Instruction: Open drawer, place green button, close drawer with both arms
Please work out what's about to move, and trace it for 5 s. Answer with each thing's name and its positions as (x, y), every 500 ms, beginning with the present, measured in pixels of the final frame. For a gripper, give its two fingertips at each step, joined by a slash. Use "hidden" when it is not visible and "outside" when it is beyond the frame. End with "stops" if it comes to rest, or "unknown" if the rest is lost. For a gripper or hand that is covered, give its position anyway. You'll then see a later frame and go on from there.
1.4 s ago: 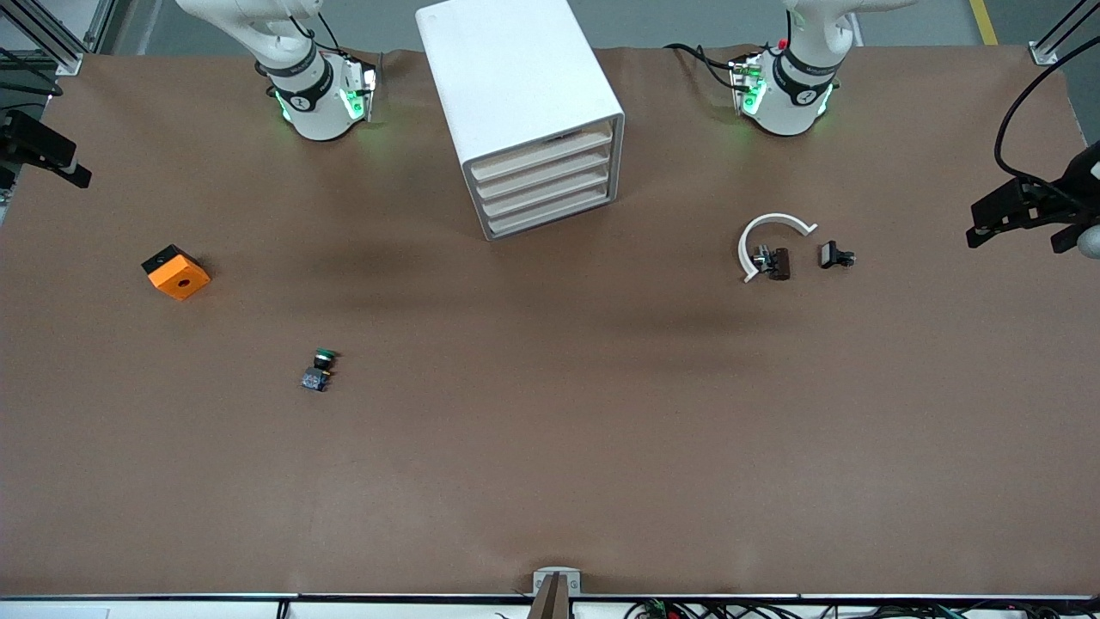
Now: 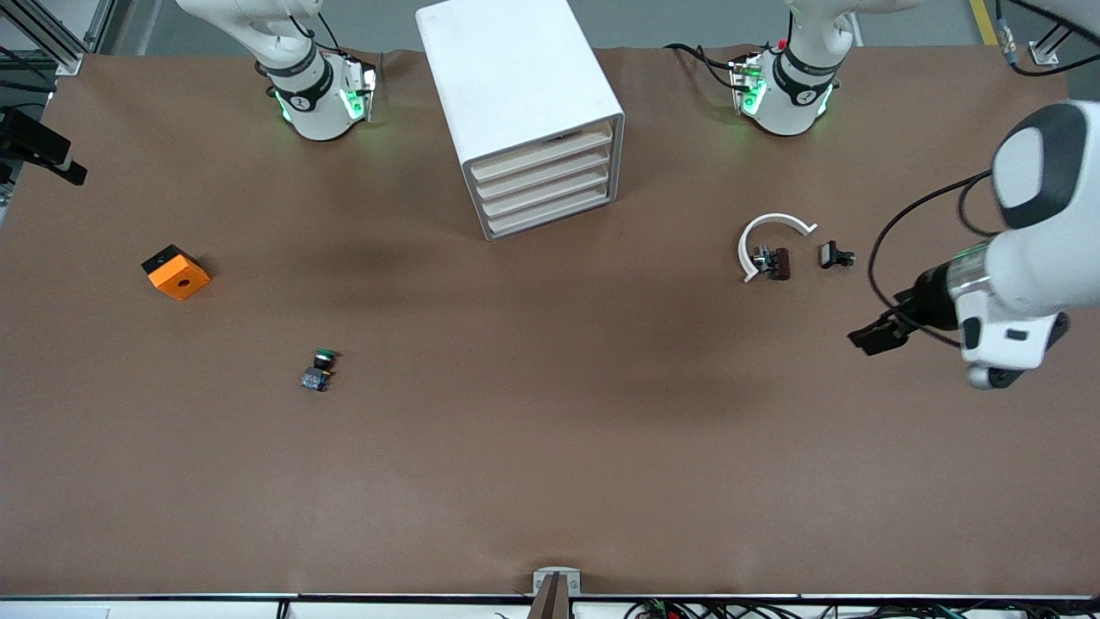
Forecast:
robot's left gripper: (856, 339)/(898, 302) (790, 362)/(821, 317) (742, 362)/(758, 311) (688, 317)/(696, 267) (647, 279)/(656, 233) (611, 257)/(622, 214) (597, 254)/(606, 218) (576, 238)/(584, 206) (581, 223)/(584, 195) (583, 205)/(584, 191) (583, 192)/(583, 179)
robot's right gripper: (12, 177)/(83, 179) (46, 228)/(110, 232) (48, 247)/(110, 254) (79, 272)/(138, 281) (159, 312)/(213, 324) (202, 347)/(251, 359) (242, 373)/(288, 382) (276, 374)/(320, 381) (289, 372)/(330, 379) stops

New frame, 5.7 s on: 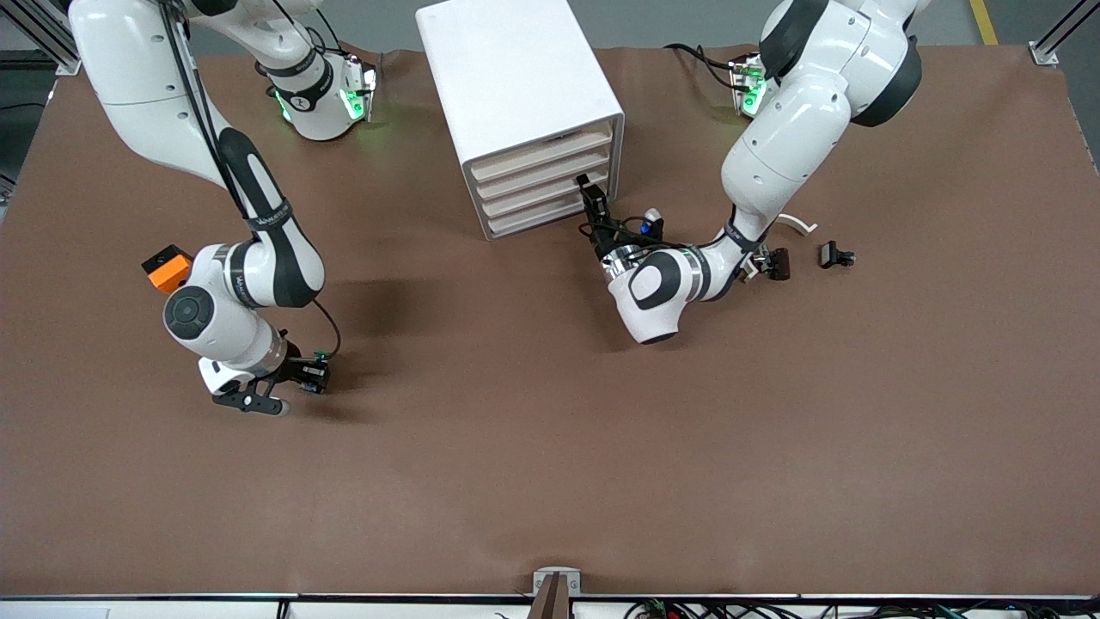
green push button: (316, 371) (313, 356) (340, 340) (404, 304) (480, 261) (528, 223) (544, 211) (565, 221) (581, 232) (591, 233) (595, 229)
white drawer: (534, 162) (536, 165) (549, 191) (556, 208) (560, 218) stops
robot's left gripper: (580, 178)/(579, 175) (581, 182)/(581, 179) (599, 214)/(599, 210) (614, 240)/(614, 236) (624, 252)/(624, 237) (626, 262)/(627, 235) (641, 266)/(650, 230) (683, 301)/(708, 262) (722, 339)/(761, 307) (739, 380)/(782, 356) (739, 399)/(786, 383)
robot's right gripper: (302, 380)/(320, 383) (297, 365)/(315, 371) (323, 345)/(342, 355) (386, 305)/(403, 318) (456, 264)/(471, 279) (509, 223)/(521, 240) (530, 210)/(541, 227) (553, 218)/(562, 235) (564, 235)/(570, 253) (576, 232)/(582, 249) (583, 223)/(589, 240)

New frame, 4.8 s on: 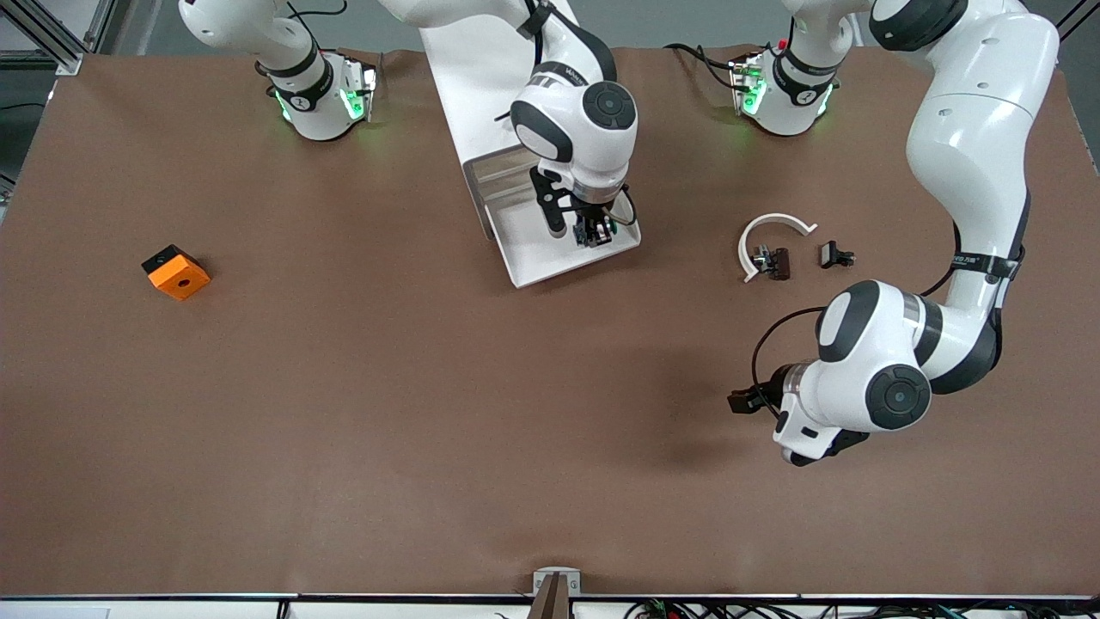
white drawer: (560, 218) (560, 218) (560, 218) (560, 218) (560, 218) (560, 218) (560, 218) (560, 218) (560, 218) (554, 203) (545, 185)
robot's left gripper: (736, 396)/(781, 377) (744, 402)/(793, 391) (787, 406)/(840, 401) (791, 397)/(845, 392) (724, 395)/(775, 383) (634, 373)/(683, 362) (585, 346)/(630, 334) (551, 312)/(593, 297) (541, 290)/(583, 276) (525, 267)/(567, 254) (509, 246)/(550, 231)
robot's right gripper: (581, 225)/(588, 243) (583, 222)/(589, 239) (577, 214)/(589, 244) (544, 213)/(571, 254) (437, 254)/(482, 287) (281, 294)/(341, 310) (115, 306)/(182, 308) (13, 293)/(82, 292) (15, 284)/(84, 281) (28, 282)/(96, 282) (32, 273)/(103, 274)

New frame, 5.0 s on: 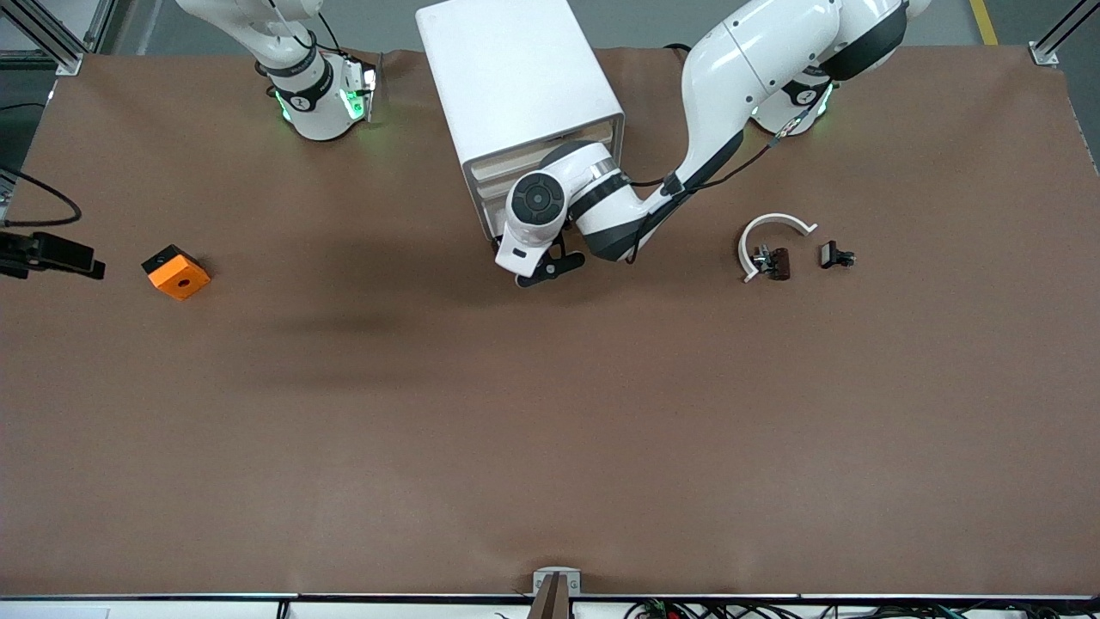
white drawer: (545, 184) (540, 173) (535, 162) stops
robot's left gripper: (509, 245)/(549, 230) (497, 224)/(537, 208) (496, 222)/(536, 206) (517, 261)/(555, 240) (584, 329)/(624, 308) (674, 383)/(717, 364) (741, 405)/(785, 388) (789, 413)/(836, 399) (813, 406)/(863, 398) (830, 390)/(883, 388) (861, 365)/(916, 364)
robot's right gripper: (30, 271)/(100, 271) (7, 213)/(81, 214) (8, 183)/(82, 183) outside/(75, 169) outside/(74, 176) (2, 177)/(77, 178) stops

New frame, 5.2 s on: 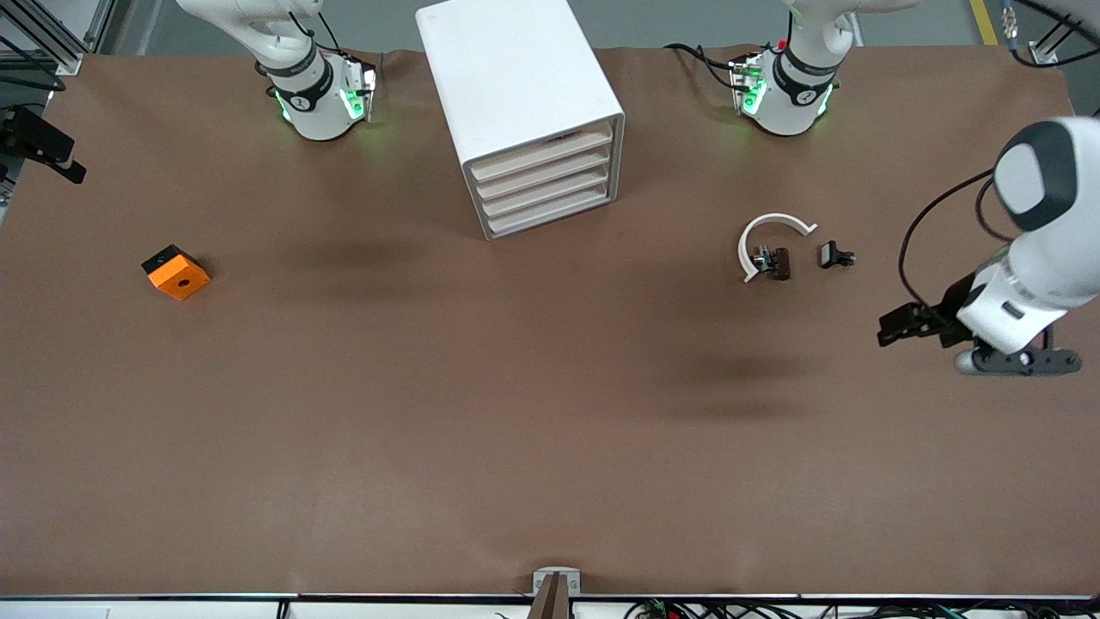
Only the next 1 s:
robot's left gripper: (882, 341)/(939, 342) (926, 284)/(991, 287) (939, 265)/(1012, 270)

